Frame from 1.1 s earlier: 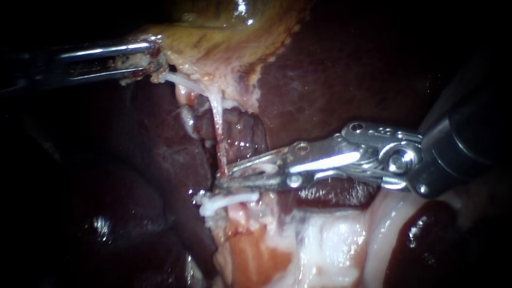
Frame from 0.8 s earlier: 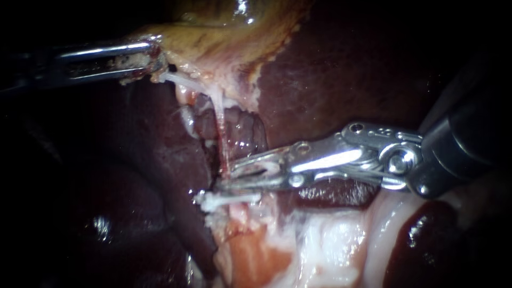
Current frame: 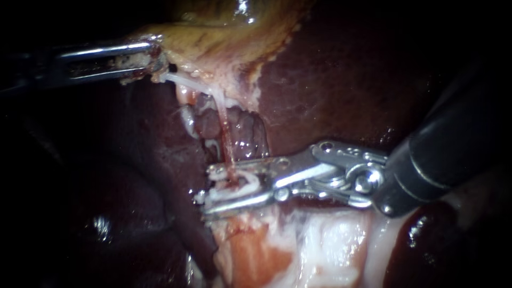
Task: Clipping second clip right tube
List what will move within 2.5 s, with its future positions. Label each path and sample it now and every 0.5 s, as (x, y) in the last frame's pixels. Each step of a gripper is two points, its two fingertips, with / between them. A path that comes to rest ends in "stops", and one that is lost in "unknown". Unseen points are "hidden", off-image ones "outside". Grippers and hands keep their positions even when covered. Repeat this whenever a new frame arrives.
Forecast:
white surgical clip: (234, 186) (224, 193) (218, 212) (221, 208) (223, 203) (225, 201)
right gripper: (208, 170)/(202, 212) (194, 177)/(190, 222) (182, 197)/(183, 244) (184, 198)/(184, 233) (185, 200)/(185, 222) (186, 201)/(186, 215)

